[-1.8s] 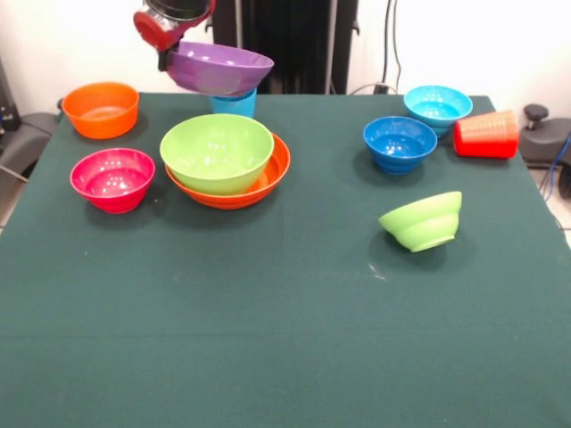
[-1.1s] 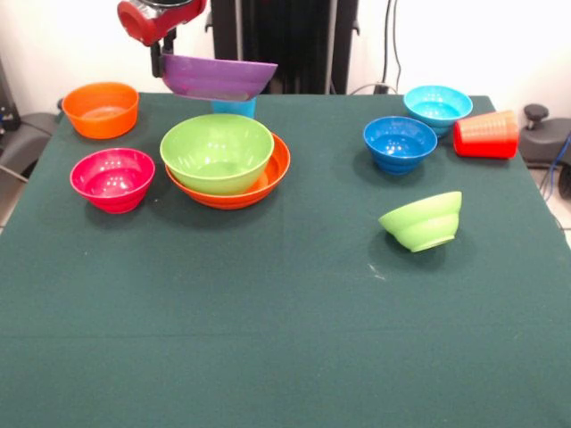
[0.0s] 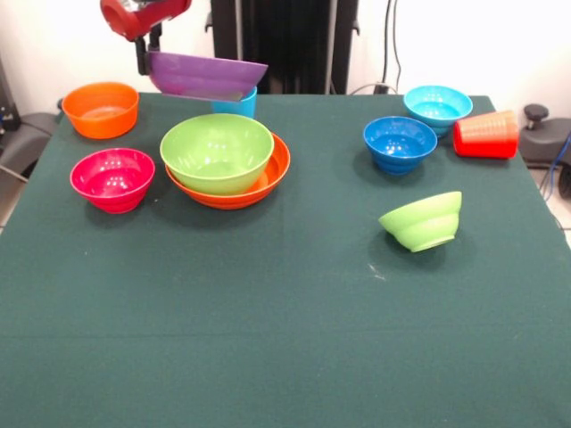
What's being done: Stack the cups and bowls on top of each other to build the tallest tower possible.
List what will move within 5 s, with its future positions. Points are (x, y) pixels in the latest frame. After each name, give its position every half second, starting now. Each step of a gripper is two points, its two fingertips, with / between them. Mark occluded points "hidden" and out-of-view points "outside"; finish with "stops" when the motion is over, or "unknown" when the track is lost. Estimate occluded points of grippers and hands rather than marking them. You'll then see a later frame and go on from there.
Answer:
purple bowl: (206, 76) (180, 77) (175, 88) (194, 92) (213, 95) (218, 96) (215, 90) (219, 93) (225, 96) (241, 103) (248, 105)
gripper: (157, 71)/(157, 71) (130, 67)/(130, 67) (120, 85)/(120, 85) (146, 97)/(146, 97) (178, 100)/(178, 100) (173, 94)/(173, 94) (169, 88)/(169, 88) (172, 89)/(172, 89) (178, 92)/(178, 92) (200, 103)/(200, 103) (213, 114)/(213, 114)

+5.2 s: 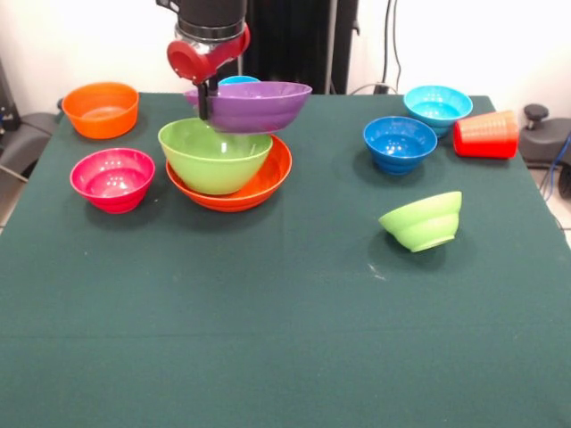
purple bowl: (249, 106) (231, 108) (212, 105) (218, 111) (231, 121) (236, 126) (235, 127) (234, 129) (232, 131) (218, 137) (215, 139)
gripper: (214, 114)/(214, 114) (186, 104)/(186, 104) (164, 99)/(164, 99) (183, 112)/(183, 112) (197, 124)/(197, 124) (200, 127)/(200, 127) (194, 127)/(194, 127) (201, 120)/(181, 134) (199, 121)/(178, 135) (187, 103)/(162, 116) (114, 38)/(82, 46)

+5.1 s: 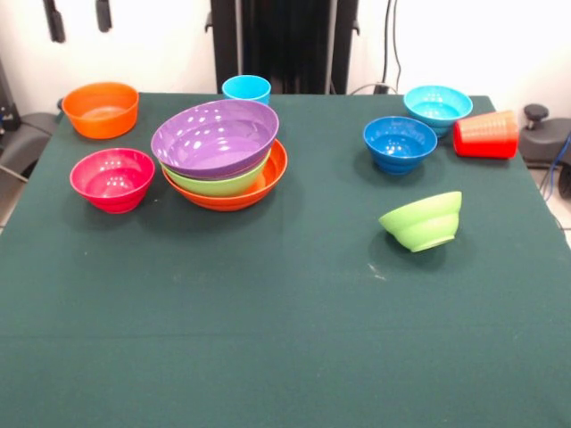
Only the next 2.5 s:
gripper: (103, 31)/(69, 38) (116, 39)/(84, 48) (135, 37)/(104, 46) (147, 26)/(116, 36) (192, 45)/(166, 55) (256, 66)/(236, 79)

